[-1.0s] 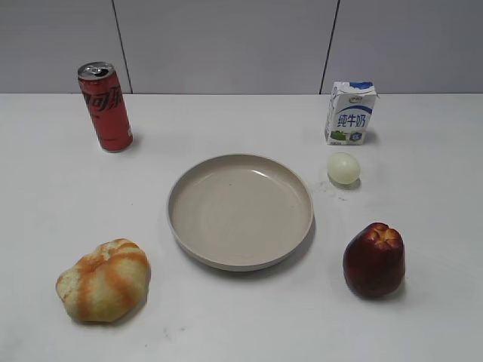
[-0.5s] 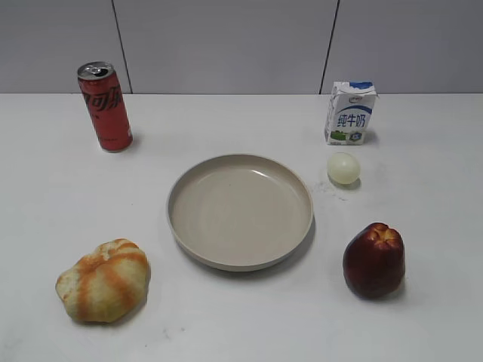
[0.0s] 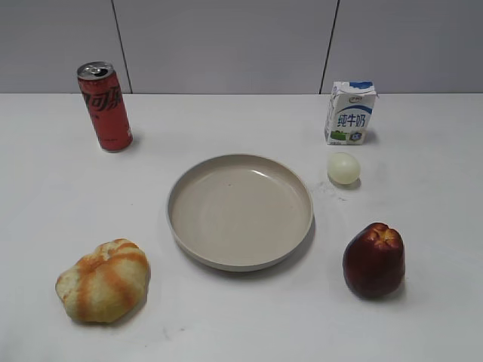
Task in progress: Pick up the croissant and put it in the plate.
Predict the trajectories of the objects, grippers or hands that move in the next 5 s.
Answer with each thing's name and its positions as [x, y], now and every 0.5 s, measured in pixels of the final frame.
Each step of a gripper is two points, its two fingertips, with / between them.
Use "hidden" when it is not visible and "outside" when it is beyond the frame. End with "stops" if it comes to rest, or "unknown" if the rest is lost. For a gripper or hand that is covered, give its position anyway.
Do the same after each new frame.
golden orange-striped croissant: [103, 281] [103, 281] [103, 281] [102, 280] [109, 244] [136, 192] [232, 150] [245, 194] [242, 211] stops
robot's left gripper: outside outside/[13, 301] [101, 256]/[124, 300] [114, 294]/[134, 333] [118, 299]/[124, 313] [146, 189]/[153, 201] [250, 162]/[256, 174] [262, 197]/[282, 229] [251, 170]/[271, 206] [116, 104]/[149, 124] [3, 98]/[48, 104]

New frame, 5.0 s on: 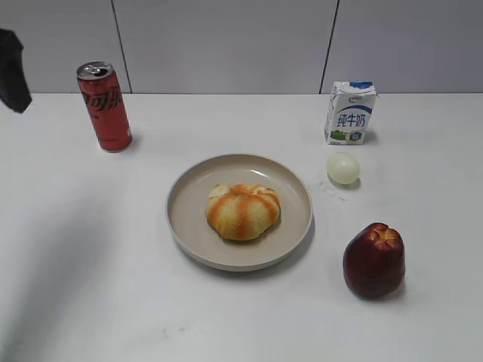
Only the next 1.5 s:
robot's left gripper: [3, 98]/[48, 104] outside outside outside

